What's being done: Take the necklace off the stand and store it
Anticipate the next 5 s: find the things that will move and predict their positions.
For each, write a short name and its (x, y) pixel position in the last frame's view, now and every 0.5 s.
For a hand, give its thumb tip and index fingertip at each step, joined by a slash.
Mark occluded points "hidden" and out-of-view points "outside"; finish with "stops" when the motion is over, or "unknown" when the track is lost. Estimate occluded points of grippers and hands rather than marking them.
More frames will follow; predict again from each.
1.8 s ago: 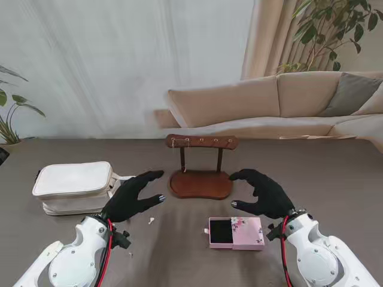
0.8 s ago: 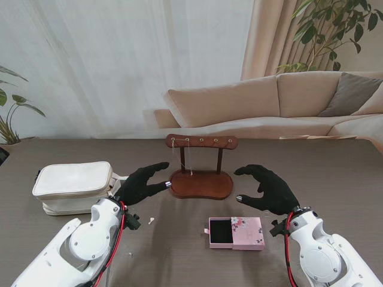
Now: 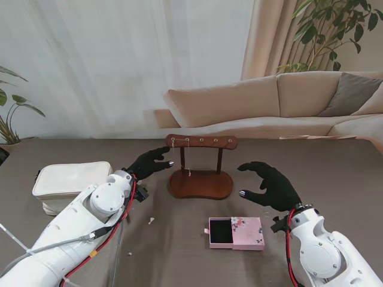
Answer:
left robot hand: (173, 163)/(169, 148) (177, 163)/(176, 149) (179, 162)/(179, 150) (178, 161)/(180, 151) (178, 159)/(180, 152) (179, 158)/(180, 152) (180, 156)/(180, 153) (180, 155)/(179, 153) (179, 151)/(177, 149) (178, 146)/(176, 143) (176, 143)/(174, 140)
right robot hand: (240, 193)/(238, 169) (239, 194)/(236, 169) (237, 194)/(235, 171) (236, 195)/(233, 172) (235, 195)/(233, 172) (235, 195)/(232, 173) (234, 196)/(231, 174) (233, 196)/(231, 174) (232, 197)/(230, 175) stops

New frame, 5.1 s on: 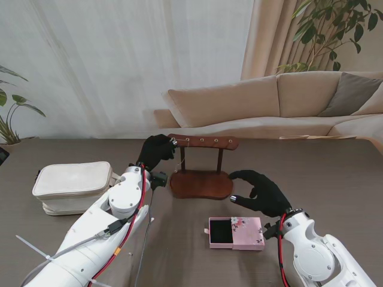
thin silver necklace: (179, 151) (178, 150) (179, 149) (180, 149) (181, 147) (184, 146) (185, 146) (186, 145) (188, 146) (192, 148) (188, 158)
left robot hand: (176, 142)/(174, 140) (174, 141)/(171, 138) (175, 139)/(172, 137) (178, 137)/(175, 134) (181, 133)/(178, 130) (184, 130)/(182, 127) (187, 130)/(185, 128) (190, 131)/(187, 128) (192, 132)/(190, 129) (196, 133)/(194, 129) (191, 142)/(189, 137)
right robot hand: (231, 199)/(229, 176) (230, 199)/(228, 178) (230, 200)/(227, 178) (230, 200)/(227, 179) (229, 200)/(227, 179) (229, 200)/(227, 179) (229, 200)/(226, 180) (229, 201)/(226, 180) (229, 201)/(226, 180) (228, 202)/(225, 181) (227, 204)/(224, 183)

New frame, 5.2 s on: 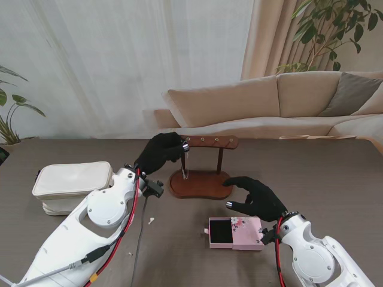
thin silver necklace: (186, 164) (177, 184) (171, 188) (166, 190) stops
left robot hand: (187, 147)/(185, 142) (180, 168)/(178, 163) (173, 172)/(171, 167) (169, 174)/(167, 168) stops
right robot hand: (227, 205)/(223, 184) (226, 209)/(222, 189) (234, 222)/(230, 196) (242, 234)/(238, 200) (241, 240)/(237, 202) (241, 241)/(237, 202) (240, 247)/(236, 208) (239, 252)/(235, 214) (239, 253)/(233, 214) (241, 258)/(232, 217) (240, 261)/(232, 217)

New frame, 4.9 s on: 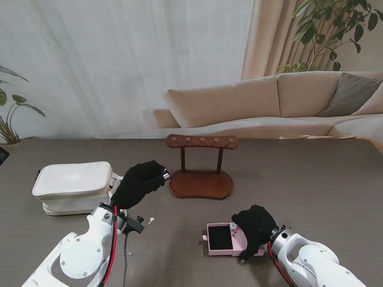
thin silver necklace: (165, 191) (177, 192) (189, 193) (201, 194) (198, 199) (196, 202) (196, 204) (196, 203) (196, 204) stops
pink sliding jewelry box: (235, 239) (227, 231) (218, 221) (210, 212) (210, 210) stops
left robot hand: (168, 176)/(166, 171) (181, 176)/(179, 171) (194, 176)/(192, 171) (207, 176)/(205, 170) (204, 185)/(202, 179) (202, 192)/(200, 186) (200, 199)/(199, 193) (197, 202)/(196, 196) (199, 204)/(198, 197) (191, 203)/(195, 198) (184, 205)/(185, 198)
right robot hand: (241, 261)/(232, 218) (233, 252)/(225, 209) (225, 243)/(217, 200) (216, 233)/(209, 191) (215, 231)/(209, 188) stops

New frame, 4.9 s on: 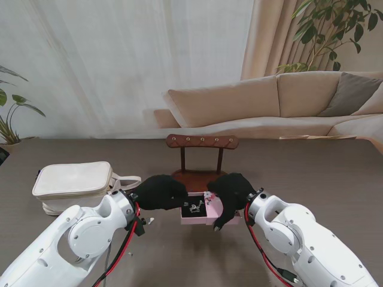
pink sliding jewelry box: (210, 208) (211, 207) (211, 206) (213, 207) (213, 206) (215, 206) (218, 206) (221, 206) stops
left robot hand: (187, 204)/(188, 196) (172, 212)/(172, 205) (184, 210)/(184, 202) (193, 207)/(192, 199) (196, 206)/(195, 198) (185, 204)/(184, 198) (157, 197)/(158, 189) (132, 192)/(134, 174) (111, 196)/(114, 166) (87, 202)/(91, 164) (79, 202)/(85, 168)

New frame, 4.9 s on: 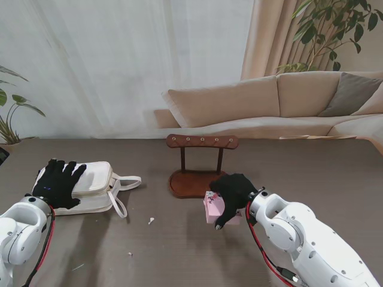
white zippered bag: (77, 188) (77, 188) (76, 190) (77, 189) (85, 196) (94, 204) stops
left robot hand: (80, 202)/(85, 166) (77, 206)/(84, 173) (78, 200)/(84, 176) (80, 196)/(86, 174) (91, 199)/(99, 180) (104, 205)/(113, 187) (106, 205)/(114, 188) (106, 205)/(114, 187) (111, 209)/(123, 181) (115, 213)/(120, 179) (109, 221)/(116, 183)
right robot hand: (217, 228)/(209, 185) (218, 229)/(210, 187) (218, 230)/(211, 188) (218, 229)/(211, 188) (218, 227)/(213, 187) (219, 226)/(214, 186) (220, 226)/(214, 185) stops

